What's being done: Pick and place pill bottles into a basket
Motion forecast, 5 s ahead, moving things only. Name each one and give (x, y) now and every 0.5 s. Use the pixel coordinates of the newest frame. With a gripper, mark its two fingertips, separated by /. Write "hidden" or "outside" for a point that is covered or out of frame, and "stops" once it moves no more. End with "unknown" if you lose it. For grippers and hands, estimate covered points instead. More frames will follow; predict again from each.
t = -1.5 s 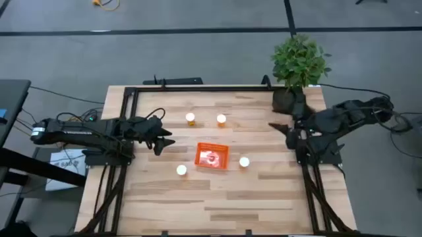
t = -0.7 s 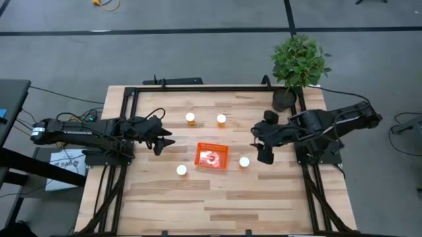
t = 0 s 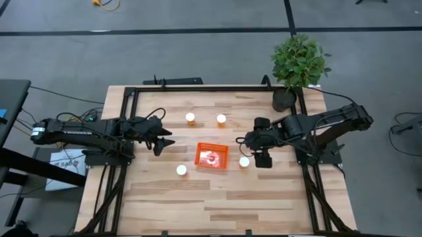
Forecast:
robot's right gripper: (252, 154)/(252, 140) (252, 162)/(249, 148) (248, 164)/(245, 151) (249, 170)/(246, 157) (246, 168)/(243, 155) (248, 167)/(245, 153) (249, 170)/(243, 153) (246, 171)/(240, 155) stops

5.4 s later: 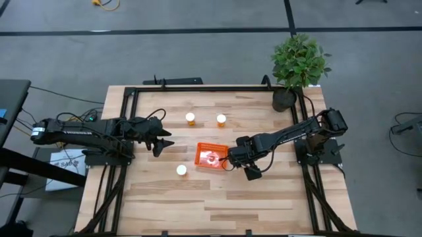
robot's right gripper: (245, 168)/(242, 156) (245, 167)/(242, 159) (245, 166)/(243, 158) (243, 160)/(240, 152) (238, 154)/(235, 145) (229, 151)/(226, 142) (221, 153)/(217, 144) (223, 158)/(218, 150) (222, 166)/(217, 158) stops

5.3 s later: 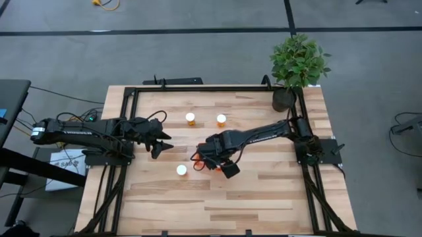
robot's right gripper: (223, 165)/(217, 155) (229, 141)/(224, 130) (225, 115)/(225, 104) (222, 118)/(221, 108) (222, 109)/(222, 98) (219, 112)/(219, 102) (223, 122)/(222, 111) stops

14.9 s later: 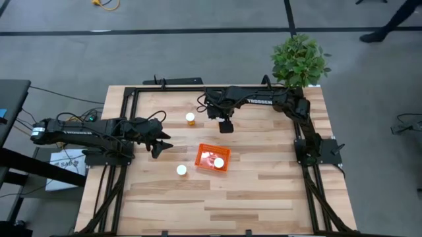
robot's right gripper: (222, 126)/(221, 115) (221, 125)/(220, 114) (221, 124)/(219, 114) (220, 125)/(218, 115) (219, 128)/(217, 118) (218, 128)/(216, 118) (219, 127)/(218, 117) (220, 126)/(219, 119) (225, 127)/(224, 120) (217, 127)/(216, 120) (210, 146)/(208, 138)

